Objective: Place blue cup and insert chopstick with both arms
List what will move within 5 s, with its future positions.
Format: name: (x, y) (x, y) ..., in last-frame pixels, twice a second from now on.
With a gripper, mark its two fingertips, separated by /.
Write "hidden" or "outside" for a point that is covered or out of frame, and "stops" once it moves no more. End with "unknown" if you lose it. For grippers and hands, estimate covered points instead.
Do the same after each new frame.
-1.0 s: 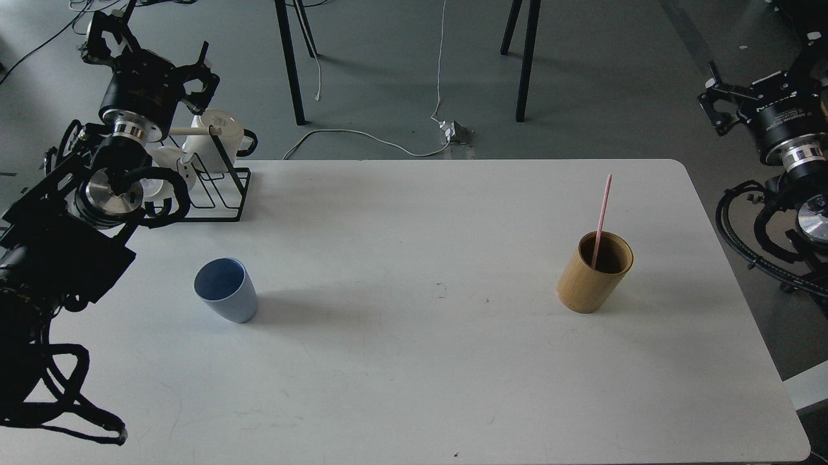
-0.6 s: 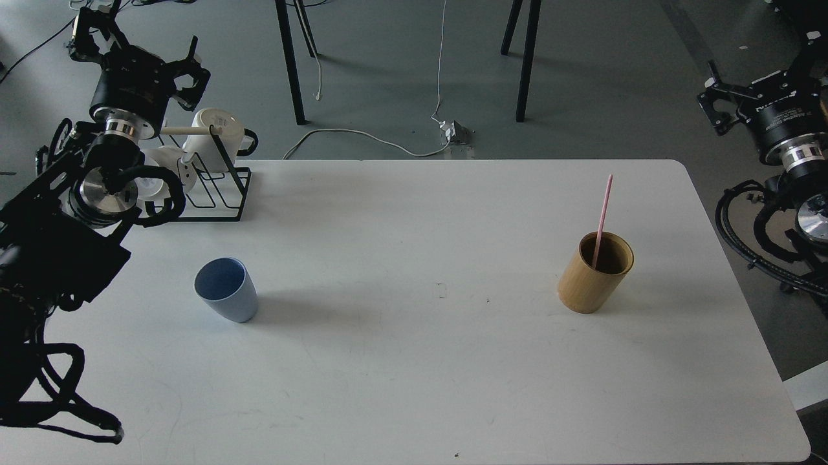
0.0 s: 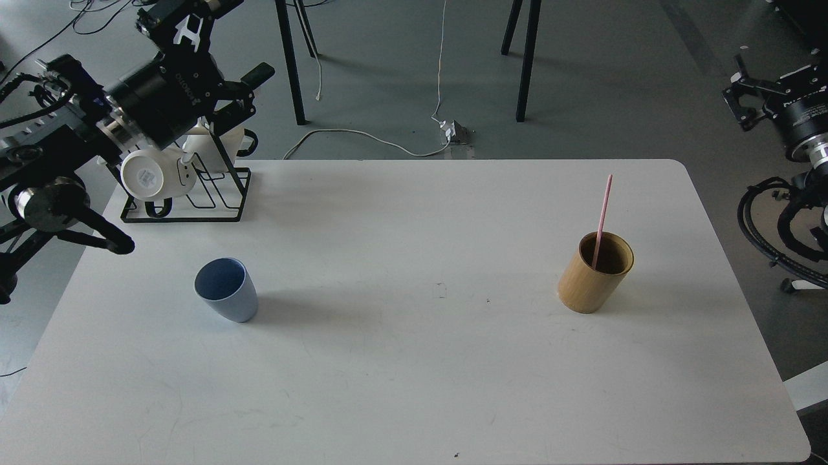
blue cup: (226, 289) (226, 289) (226, 289) (226, 289) (279, 261) (361, 218) (459, 295) (450, 307) stops
robot's left gripper: (252, 13)/(273, 76) (262, 185)/(227, 173) (216, 248)/(188, 230) (208, 261)/(204, 258) (222, 248)/(222, 248) (380, 177)/(379, 177) (449, 265)/(448, 264) (443, 282)/(439, 276) (468, 270)/(441, 238) (432, 39)/(419, 86) outside/(306, 45)
robot's right gripper: (824, 18)/(744, 55) outside/(774, 57) outside/(775, 57) outside/(775, 58) outside/(778, 57) outside/(792, 13) outside outside outside outside/(731, 64) (684, 60)/(697, 101)

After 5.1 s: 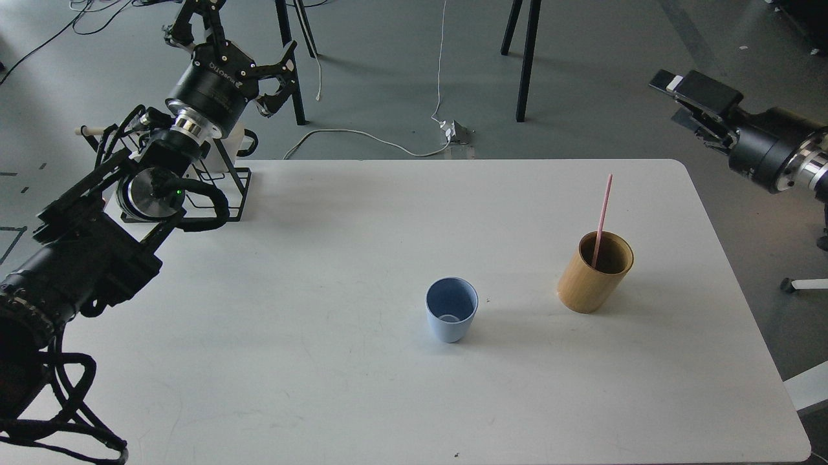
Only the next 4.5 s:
pink chopstick: (599, 239) (599, 239) (610, 220) (631, 184) (625, 154) (499, 150) (461, 230) (458, 269) (467, 277) (467, 278)
robot's left gripper: outside/(295, 48) (188, 6)/(246, 51) outside/(233, 29) outside/(231, 29) outside/(225, 26) outside/(213, 23) outside/(212, 24) outside/(208, 27) outside/(207, 24) outside/(205, 18)
robot's right gripper: (657, 76)/(679, 107) (609, 187)/(642, 188) (580, 210)/(587, 209) (603, 202)/(604, 202) (651, 84)/(651, 84) (491, 111)/(492, 111) (452, 196)/(453, 196) (452, 227)/(466, 224) (468, 124)/(502, 133) outside/(608, 11)

